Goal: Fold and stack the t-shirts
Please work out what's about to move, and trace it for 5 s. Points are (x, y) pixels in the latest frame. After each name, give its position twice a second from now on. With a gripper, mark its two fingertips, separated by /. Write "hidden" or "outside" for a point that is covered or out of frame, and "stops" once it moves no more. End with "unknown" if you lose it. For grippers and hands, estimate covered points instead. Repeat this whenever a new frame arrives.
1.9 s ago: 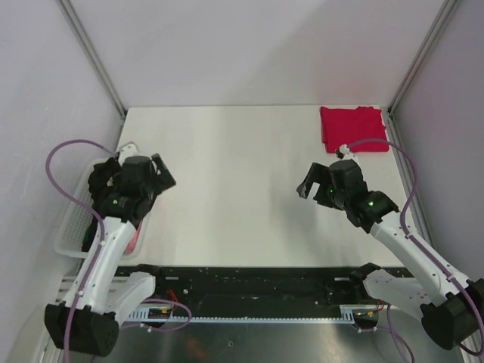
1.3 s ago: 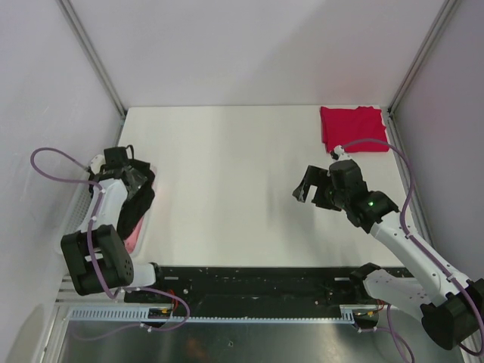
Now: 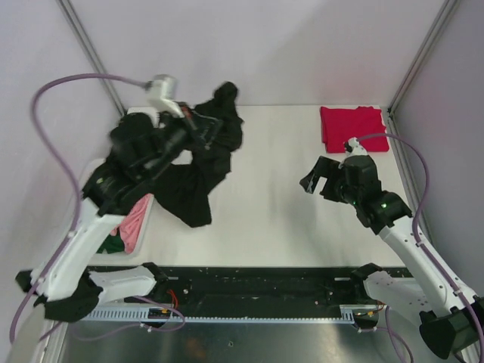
black t-shirt: (198, 165) (240, 198) (240, 198) (240, 198) (247, 197) (255, 193) (251, 168) (257, 152) (259, 152) (260, 170) (261, 185)
robot's left gripper: (219, 119)/(219, 119) (246, 170)/(269, 173) (215, 213)/(230, 214) (224, 236)/(241, 239) (224, 231)/(224, 231) (192, 199)/(192, 199) (179, 150)/(179, 150) (166, 120)/(166, 120) (144, 97)/(144, 97) (189, 146)/(203, 139) (180, 206)/(190, 199)
robot's right gripper: (302, 182)/(325, 188) (306, 188)/(330, 195) (286, 196)/(306, 199) (263, 182)/(283, 181) (265, 191)/(274, 189) (318, 170)/(319, 170) (334, 153)/(335, 153) (348, 123)/(348, 123) (375, 96)/(376, 96) (310, 138)/(322, 144) (319, 154)/(333, 161)

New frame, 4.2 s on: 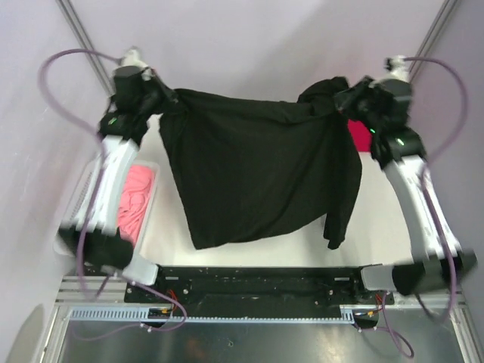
black t-shirt: (260, 162) (261, 177) (261, 188) (261, 188) (261, 188) (259, 186) (256, 183) (256, 183) (256, 183) (254, 169) (251, 154)
robot's left gripper: (175, 94)/(175, 94) (185, 162)/(201, 154) (184, 232)/(192, 227) (186, 242)/(192, 237) (185, 248)/(191, 242) (187, 235)/(187, 235) (163, 210)/(163, 210) (163, 209)/(163, 209) (164, 209)/(164, 209) (164, 187)/(164, 187) (123, 118)/(123, 118)
robot's right gripper: (336, 96)/(338, 97) (313, 140)/(327, 148) (320, 176)/(334, 184) (320, 186)/(334, 194) (323, 188)/(337, 196) (324, 190)/(338, 198) (326, 202)/(340, 211) (335, 209)/(342, 215) (334, 210)/(339, 215) (332, 197)/(332, 197) (378, 116)/(378, 116)

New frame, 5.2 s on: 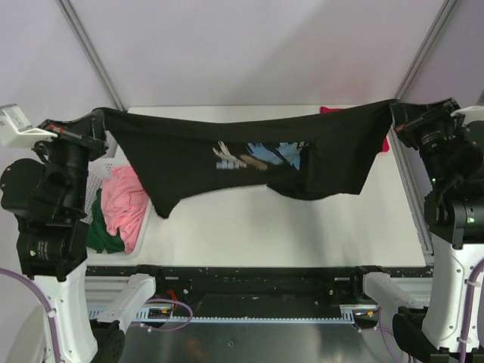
black t-shirt: (248, 153) (252, 148) (255, 143) (259, 138) (256, 157) (253, 159) (253, 159) (253, 159) (253, 160) (253, 166) (253, 172)
robot's left gripper: (100, 108)/(100, 108) (126, 71)/(126, 71) (95, 34)/(95, 34) (146, 146)/(146, 146) (156, 177)/(156, 177) (161, 177)/(161, 177) (165, 182)/(165, 182) (165, 182)/(165, 182) (165, 189)/(165, 189) (162, 203)/(162, 203) (158, 211)/(158, 211)
robot's right gripper: (394, 102)/(394, 102) (376, 71)/(376, 71) (384, 28)/(384, 28) (349, 149)/(349, 149) (343, 180)/(345, 181) (327, 186)/(335, 191) (311, 208)/(318, 211) (310, 207)/(316, 209) (316, 209)/(316, 209) (326, 227)/(326, 227) (327, 241)/(327, 241)

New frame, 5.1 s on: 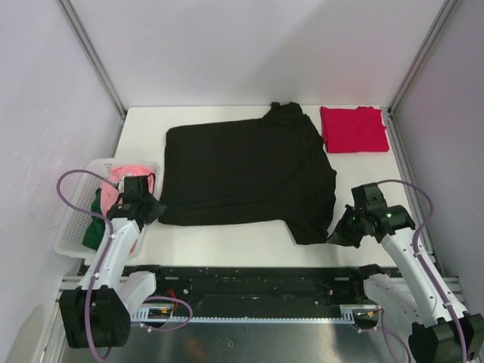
robot's left gripper: (159, 212)/(159, 212) (159, 222)/(166, 214) (162, 233)/(166, 228) (160, 232)/(164, 228) (161, 233)/(165, 229) (163, 230)/(163, 230) (164, 217)/(164, 217) (165, 214)/(165, 214) (165, 214)/(165, 214) (161, 216)/(161, 216) (161, 216)/(161, 216)
robot's right gripper: (329, 241)/(329, 241) (332, 240)/(335, 242) (322, 230)/(326, 232) (322, 225)/(325, 227) (324, 225)/(328, 227) (328, 225)/(332, 228) (332, 217)/(337, 221) (332, 209)/(337, 213) (335, 207)/(335, 207) (343, 222)/(343, 222) (342, 214)/(342, 214)

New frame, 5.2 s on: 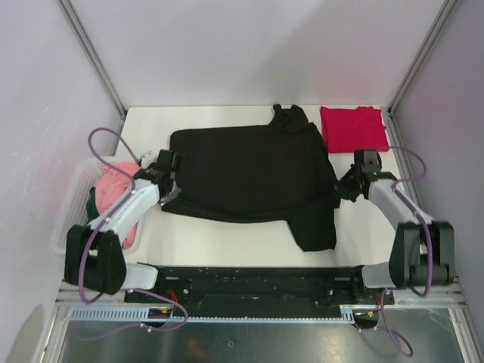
black t-shirt: (256, 175) (255, 171) (255, 168) stops
robot's left gripper: (166, 198)/(166, 198) (163, 194)/(163, 194) (162, 194)/(162, 194) (163, 190)/(163, 190) (163, 189)/(163, 189) (159, 183)/(159, 183) (161, 184)/(161, 184) (159, 184)/(174, 176) (185, 190)/(199, 185) (253, 212)/(265, 213) (281, 220)/(292, 221)
robot's right gripper: (335, 193)/(335, 193) (331, 188)/(331, 188) (336, 185)/(336, 185) (335, 184)/(335, 184) (336, 184)/(336, 184) (339, 179)/(339, 179) (336, 174)/(336, 174) (333, 170)/(342, 178) (328, 206)/(336, 211) (320, 217)/(327, 221) (321, 219)/(324, 221)

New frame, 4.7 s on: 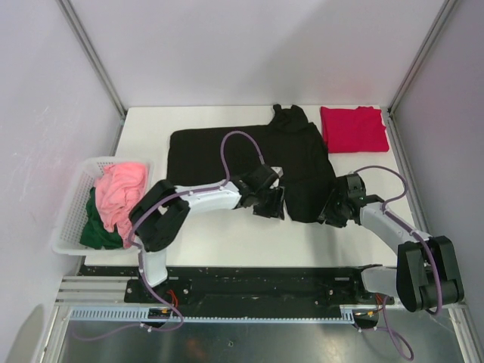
robot's left gripper: (271, 216)/(283, 218) (286, 218)/(294, 219) (294, 196)/(294, 196) (285, 173)/(286, 173) (290, 181)/(297, 181) (297, 174)/(305, 173) (294, 167)/(303, 168) (297, 165)/(306, 168) (291, 166)/(293, 166) (284, 164)/(284, 164) (283, 165)/(283, 165)
robot's right gripper: (319, 218)/(325, 221) (322, 218)/(322, 218) (315, 176)/(315, 176) (308, 158)/(308, 158) (306, 145)/(310, 148) (311, 149)/(317, 152) (320, 155)/(325, 158) (319, 163)/(324, 166) (313, 162)/(318, 165) (306, 158)/(311, 160) (302, 155)/(309, 157)

